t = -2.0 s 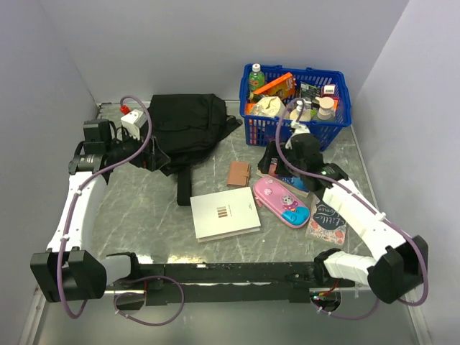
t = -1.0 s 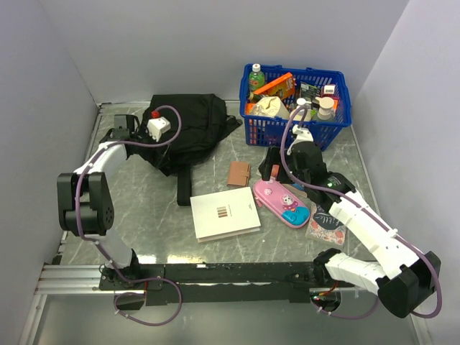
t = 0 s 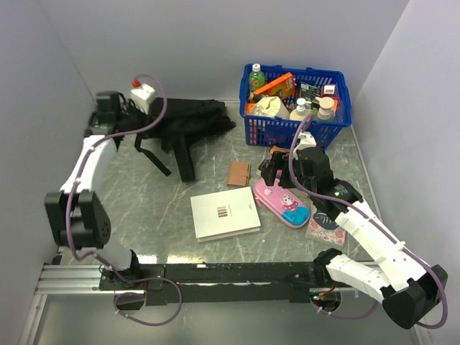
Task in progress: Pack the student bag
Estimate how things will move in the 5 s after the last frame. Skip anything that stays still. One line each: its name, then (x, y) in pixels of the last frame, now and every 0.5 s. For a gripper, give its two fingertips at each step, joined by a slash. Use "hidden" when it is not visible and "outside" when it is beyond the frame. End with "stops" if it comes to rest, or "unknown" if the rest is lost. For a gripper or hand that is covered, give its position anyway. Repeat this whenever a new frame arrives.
black backpack: (182, 124) (177, 157) (188, 199) (188, 201) (189, 201) (190, 203) (188, 207) (182, 210) (178, 212) stops
robot's left gripper: (157, 124)/(157, 124) (173, 157)/(173, 157) (189, 175)/(196, 196) (158, 169)/(174, 180) (151, 163)/(168, 172) (151, 177)/(162, 184) (146, 191)/(146, 191) (149, 178)/(160, 194) (171, 170)/(173, 187) (182, 166)/(183, 185) (182, 174)/(182, 187)
robot's right gripper: (262, 173)/(281, 173) (262, 175)/(281, 176) (255, 182)/(275, 183) (226, 195)/(247, 190) (232, 198)/(236, 197) (241, 201)/(241, 201) (240, 204)/(240, 204) (228, 199)/(228, 199) (222, 203)/(222, 203) stops

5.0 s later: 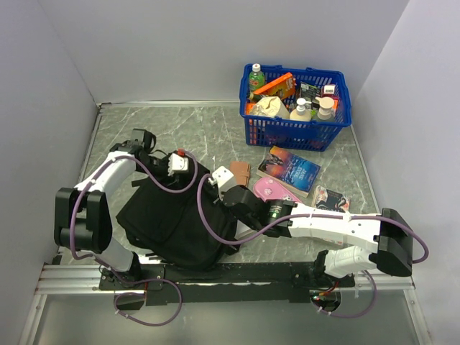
black backpack: (178, 212) (178, 211) (181, 212) (185, 217) (189, 221) (189, 221) (195, 216) (199, 208) stops
large white book: (224, 216) (224, 216) (226, 216) (228, 217) (229, 217) (229, 217) (232, 216) stops
robot's left gripper: (182, 173)/(181, 187) (185, 185)/(185, 185) (181, 193)/(181, 193) (181, 201)/(181, 201) (182, 201)/(182, 201) (182, 202)/(182, 202) (181, 203)/(181, 203) (178, 217)/(178, 217) (171, 222)/(171, 232) (172, 188)/(177, 195) (185, 187)/(192, 196)
robot's right gripper: (222, 202)/(222, 202) (222, 202)/(222, 202) (232, 193)/(232, 193) (217, 186)/(233, 179) (207, 191)/(220, 181) (206, 194)/(209, 191) (211, 183)/(211, 183) (218, 176)/(218, 176) (220, 176)/(223, 175) (217, 176)/(228, 173) (219, 180)/(230, 177)

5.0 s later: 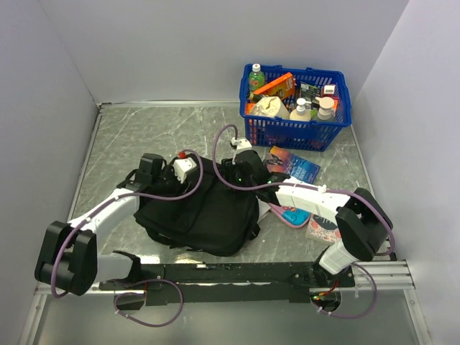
robot's left gripper: (185, 187)/(191, 196) (191, 190)/(199, 201) (198, 198)/(198, 198) (189, 175)/(189, 175) (183, 194)/(186, 198) (192, 199)/(194, 205) (197, 200)/(199, 207) (198, 196)/(201, 202) (199, 195)/(203, 201) (202, 197)/(207, 206) (205, 195)/(205, 195)
robot's right gripper: (219, 180)/(230, 177) (220, 182)/(231, 179) (221, 182)/(230, 180) (225, 184)/(232, 182) (224, 185)/(233, 182) (222, 186)/(234, 181) (214, 194)/(227, 192) (212, 207)/(224, 206) stops

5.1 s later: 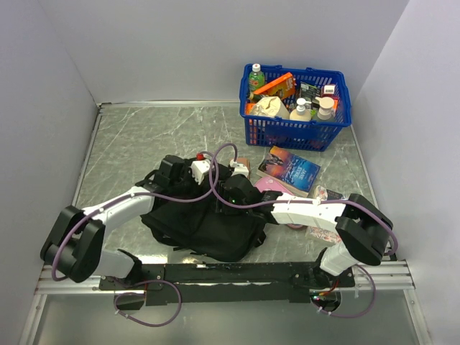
robot's left gripper: (204, 193)/(204, 193) (200, 182)/(200, 182) (199, 196)/(203, 203) (204, 197)/(208, 205) (204, 190)/(208, 195) (203, 193)/(203, 193) (196, 186)/(196, 186) (199, 205)/(200, 207) (206, 207)/(206, 209) (167, 171)/(168, 172) (148, 179)/(150, 181)
robot's right gripper: (211, 205)/(222, 205) (213, 205)/(222, 205) (212, 204)/(223, 205) (213, 206)/(224, 206) (213, 206)/(223, 206) (215, 206)/(223, 206) (216, 206)/(224, 206) (213, 205)/(225, 206) (217, 205)/(231, 206) (209, 195)/(224, 196) (196, 201)/(212, 199)

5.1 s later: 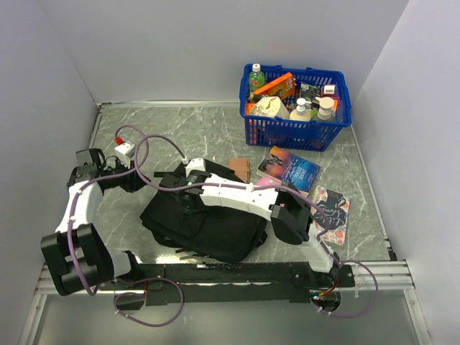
black backpack: (204, 211) (204, 212) (208, 215) (209, 217) (205, 217) (202, 216) (201, 216) (200, 215) (199, 214) (191, 206) (178, 201)
robot's left gripper: (148, 179)/(150, 181) (149, 182)/(152, 184) (182, 186)/(184, 188) (199, 192)/(204, 197) (200, 190)/(205, 196) (200, 186)/(206, 194) (191, 183)/(203, 195) (190, 188)/(197, 195) (192, 190)/(192, 190) (176, 178)/(176, 178) (164, 168)/(164, 168)
robot's right gripper: (199, 204)/(214, 201) (205, 206)/(216, 204) (219, 214)/(226, 214) (218, 214)/(218, 214) (213, 212)/(213, 212) (210, 211)/(210, 211) (209, 211)/(209, 211) (209, 210)/(209, 210) (209, 210)/(209, 210) (200, 202)/(200, 202) (186, 200)/(195, 198)

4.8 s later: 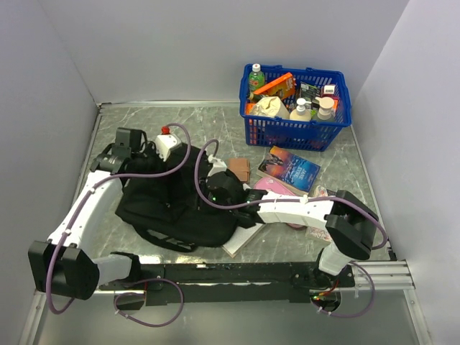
brown leather wallet: (239, 170) (239, 170) (239, 170) (239, 170) (239, 171) (239, 171) (239, 171) (241, 170) (241, 152) (209, 183) (191, 189)
robot's left gripper: (167, 172)/(167, 172) (160, 170)/(160, 170) (156, 180)/(156, 180) (155, 182)/(155, 182) (156, 182)/(156, 182) (156, 182)/(156, 182) (156, 181)/(156, 181) (156, 181)/(156, 181) (157, 181)/(157, 181) (161, 183)/(161, 183) (165, 186)/(165, 186)
robot's right gripper: (187, 201)/(193, 201) (211, 164)/(220, 165) (233, 158)/(251, 163) (231, 159)/(252, 162) (233, 167)/(254, 168) (232, 168)/(252, 169) (229, 172)/(249, 172) (232, 170)/(248, 171) (233, 144)/(251, 146) (198, 179)/(215, 178) (179, 187)/(197, 187)

